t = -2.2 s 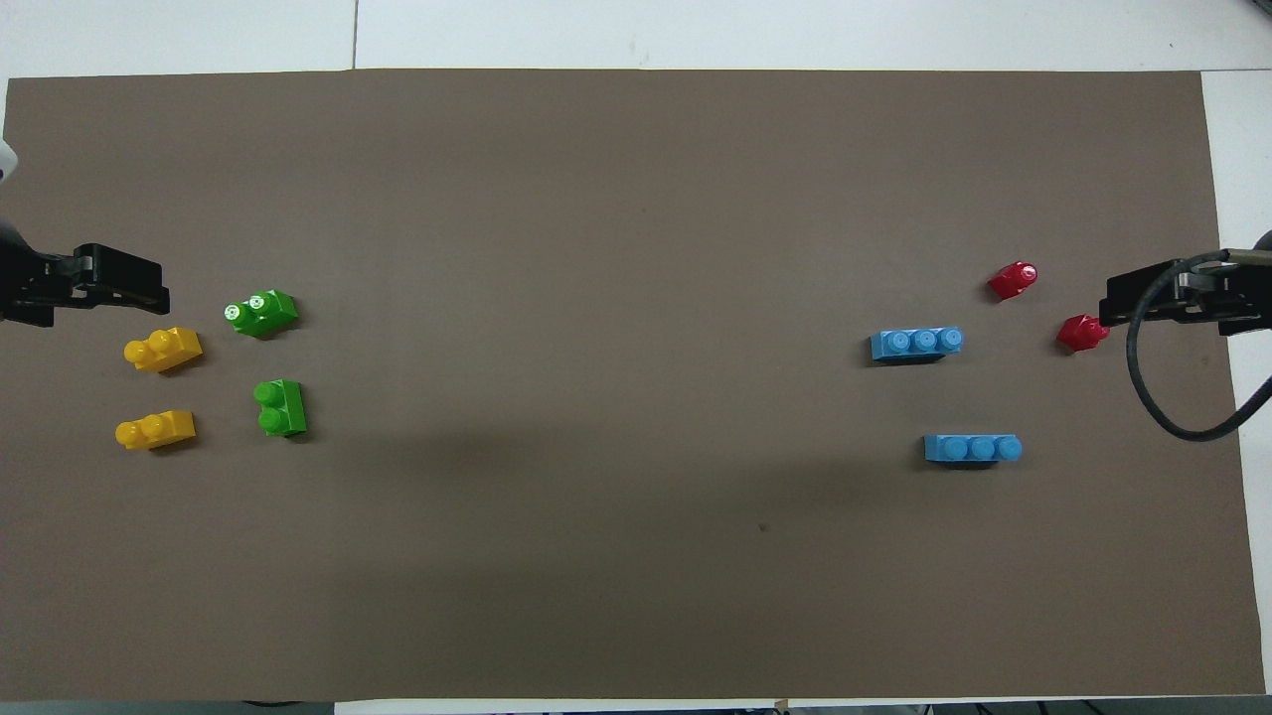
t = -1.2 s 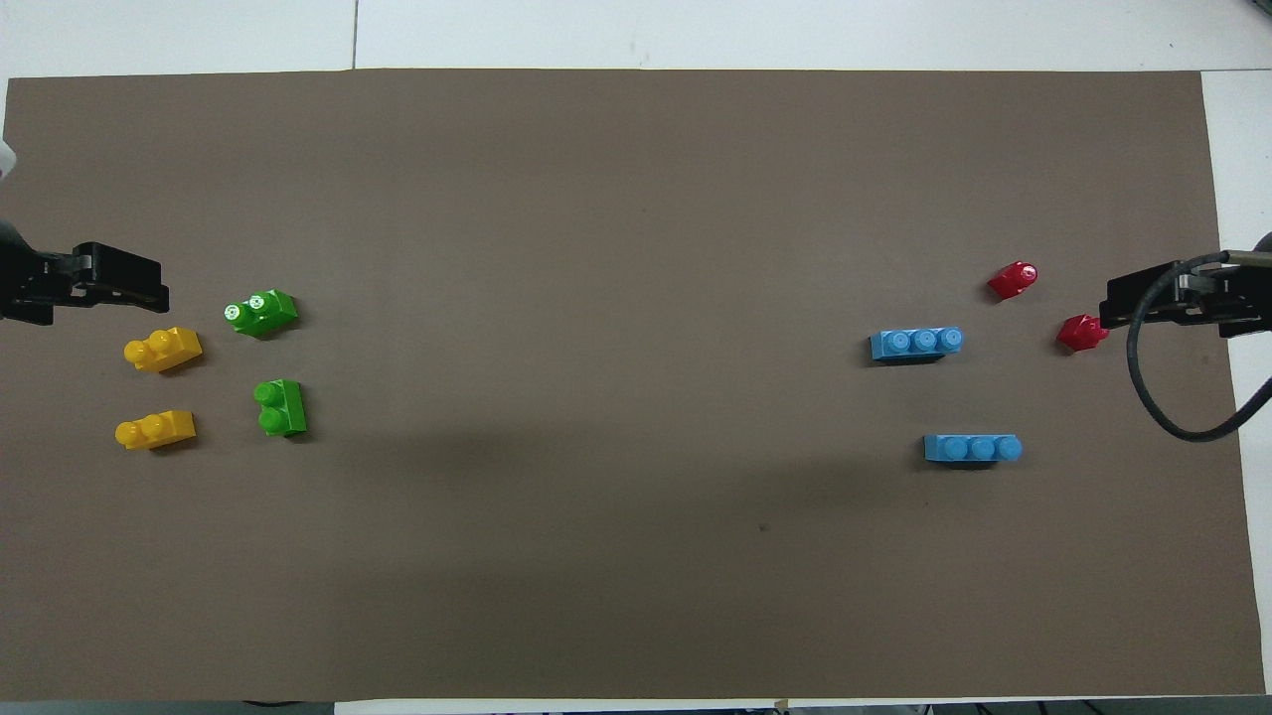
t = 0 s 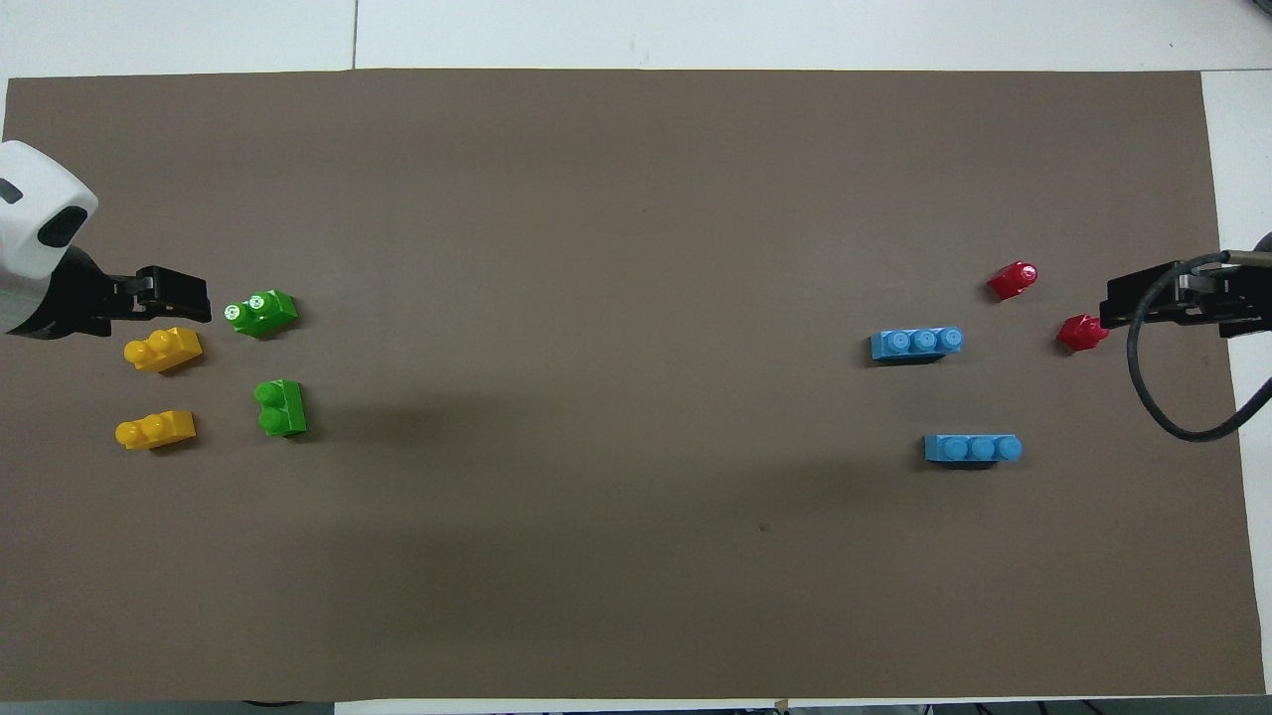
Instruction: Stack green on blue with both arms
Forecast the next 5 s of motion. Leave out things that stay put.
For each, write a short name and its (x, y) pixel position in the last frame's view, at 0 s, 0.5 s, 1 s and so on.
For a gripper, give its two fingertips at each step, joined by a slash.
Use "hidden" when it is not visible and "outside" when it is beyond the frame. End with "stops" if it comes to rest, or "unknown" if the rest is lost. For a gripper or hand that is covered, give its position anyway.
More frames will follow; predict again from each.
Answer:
green two-stud brick: (280, 407) (280, 407) (280, 407) (280, 407) (280, 407) (280, 407) (280, 407) (280, 407) (270, 397) (273, 386) (301, 378)
robot's left gripper: (198, 309)/(104, 323) (211, 322)/(120, 336) (234, 337)/(148, 350) (265, 354)/(186, 366) (282, 383)/(205, 395) (297, 394)/(224, 409) (304, 403)/(239, 417) (306, 410)/(250, 423) (291, 408)/(266, 415) (279, 375)/(253, 390) (329, 371)/(309, 392)
robot's right gripper: (1221, 320)/(1108, 312) (1221, 320)/(1108, 312) (1221, 320)/(1108, 312) (1221, 320)/(1108, 312) (1221, 320)/(1108, 312) (1239, 321)/(1126, 311) (1193, 342)/(1106, 282) (1076, 354)/(1032, 272) (1008, 350)/(989, 270) (986, 346)/(972, 271) (958, 362)/(947, 291)

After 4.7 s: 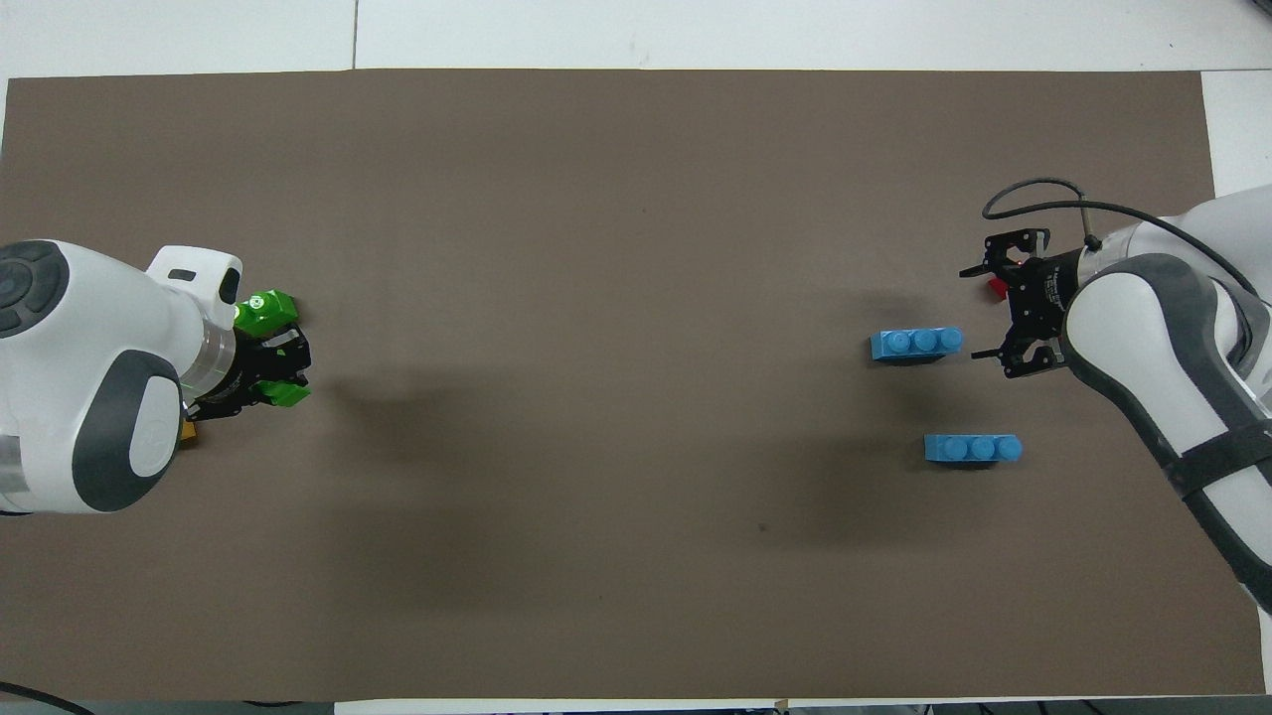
green two-stud brick: (278, 383) (314, 375) (345, 368) (380, 353) (386, 344) (384, 343) (378, 341) (375, 338) (411, 333) (482, 333) (538, 344)
long blue brick: (916, 344) (916, 344) (916, 344) (916, 343) (912, 330) (806, 300) (653, 346) (592, 362) stops
robot's left gripper: (295, 375)/(270, 392) (345, 363)/(327, 386) (356, 352)/(341, 377) (390, 335)/(379, 361) (393, 324)/(386, 353) (392, 324)/(387, 352) (389, 323)/(384, 352) (377, 322)/(376, 350) (395, 316)/(397, 345) (495, 319)/(499, 346) (550, 333)/(554, 361)
robot's right gripper: (976, 349)/(964, 275) (949, 368)/(939, 298) (943, 371)/(934, 303) (940, 363)/(932, 310) (940, 337)/(936, 312) (822, 293)/(818, 265) (651, 348)/(648, 319) (616, 377)/(617, 350) (610, 378)/(611, 351) (615, 380)/(616, 354) (620, 381)/(622, 356)

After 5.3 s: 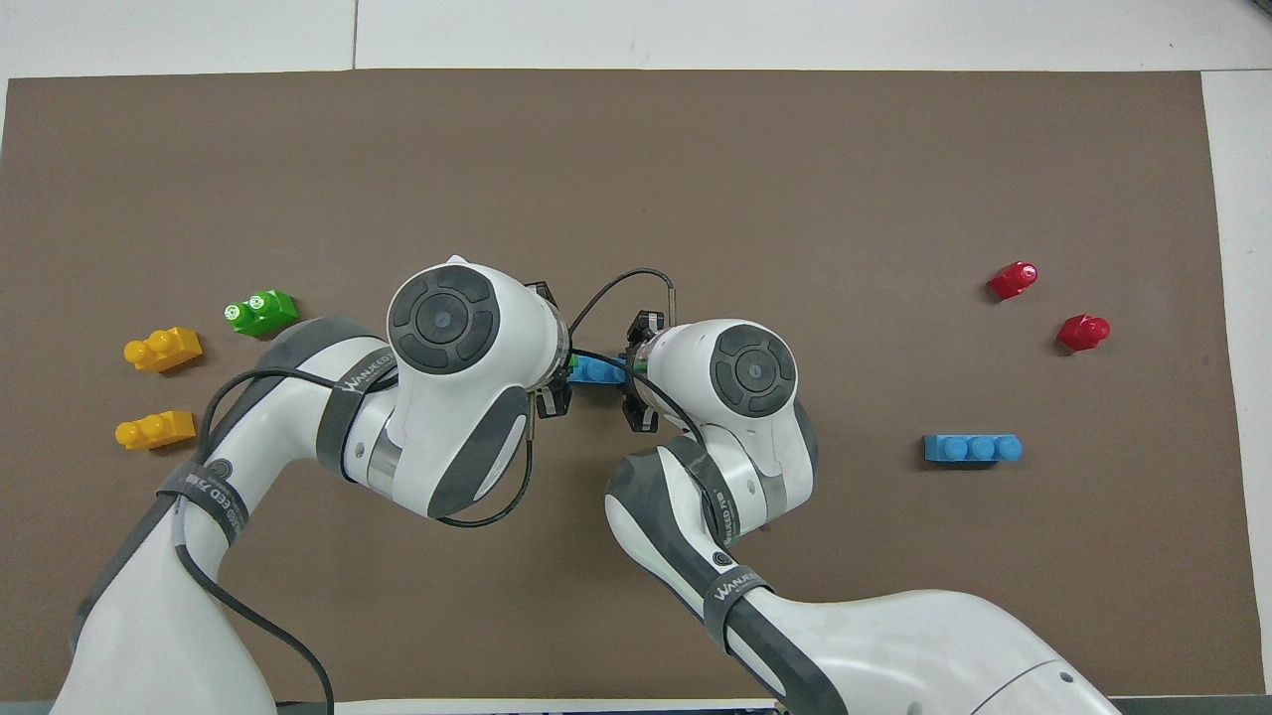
green two-stud brick: (554, 357) hidden hidden hidden hidden hidden hidden (586, 365) stops
robot's left gripper: (558, 339)/(563, 366) (583, 340)/(588, 367) (593, 343)/(598, 370) (592, 344)/(596, 371) (590, 351)/(593, 377) (591, 351)/(594, 377) (593, 353)/(593, 379) (569, 343)/(568, 385) (512, 289)/(517, 361) (416, 279)/(408, 358) (285, 291)/(239, 370)
robot's right gripper: (622, 382)/(623, 356) (622, 382)/(623, 356) (622, 382)/(623, 356) (622, 382)/(623, 356) (621, 382)/(622, 356) (622, 381)/(623, 356) (619, 381)/(620, 356) (622, 380)/(623, 355) (634, 393)/(637, 329) (657, 371)/(660, 299) (769, 337)/(749, 259)

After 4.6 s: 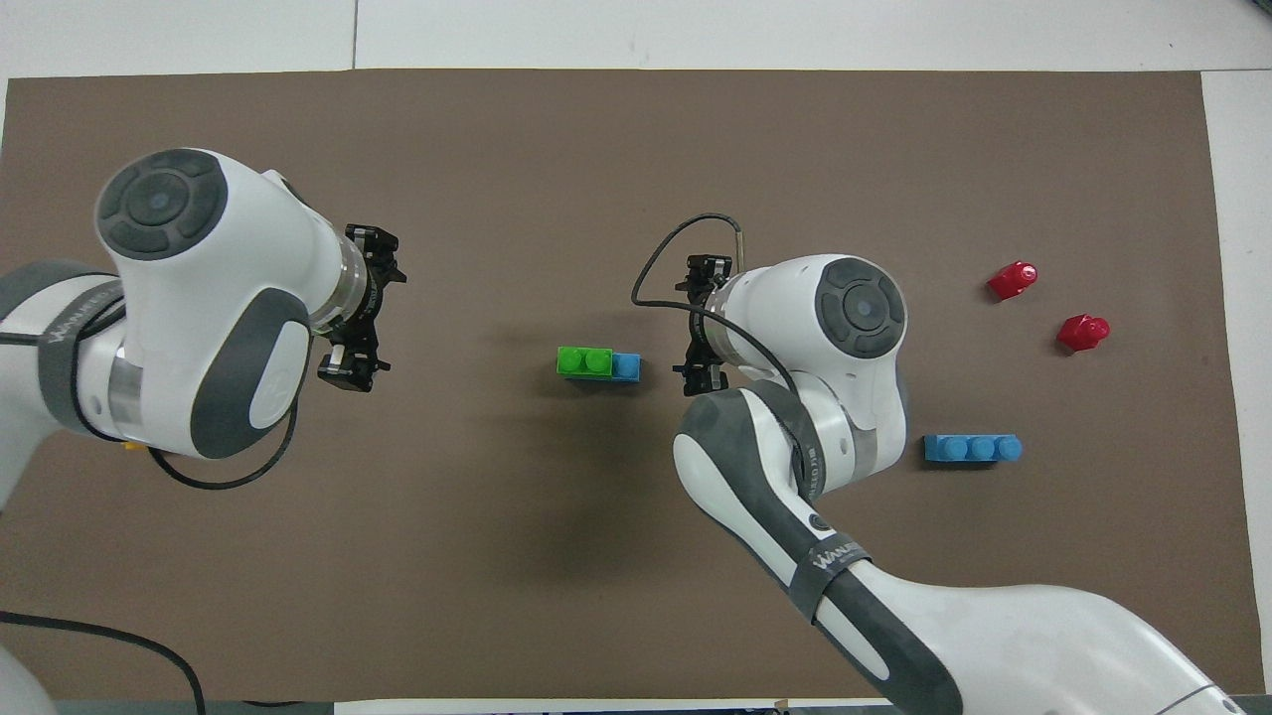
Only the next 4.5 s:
robot's left gripper: (391, 279)/(377, 359) (267, 298)/(211, 374) (220, 327)/(130, 376) (217, 307)/(126, 350) (213, 351)/(112, 372) (193, 366)/(86, 383) (198, 333)/(92, 347) (203, 318)/(99, 330) (202, 316)/(98, 327) (194, 310)/(88, 321)
robot's right gripper: (678, 362)/(681, 288) (796, 332)/(768, 254) (937, 323)/(875, 259) (1120, 333)/(1024, 307) (1201, 339)/(1088, 330) (1213, 343)/(1097, 335) (1226, 333)/(1109, 324) (1234, 333)/(1118, 322) stops

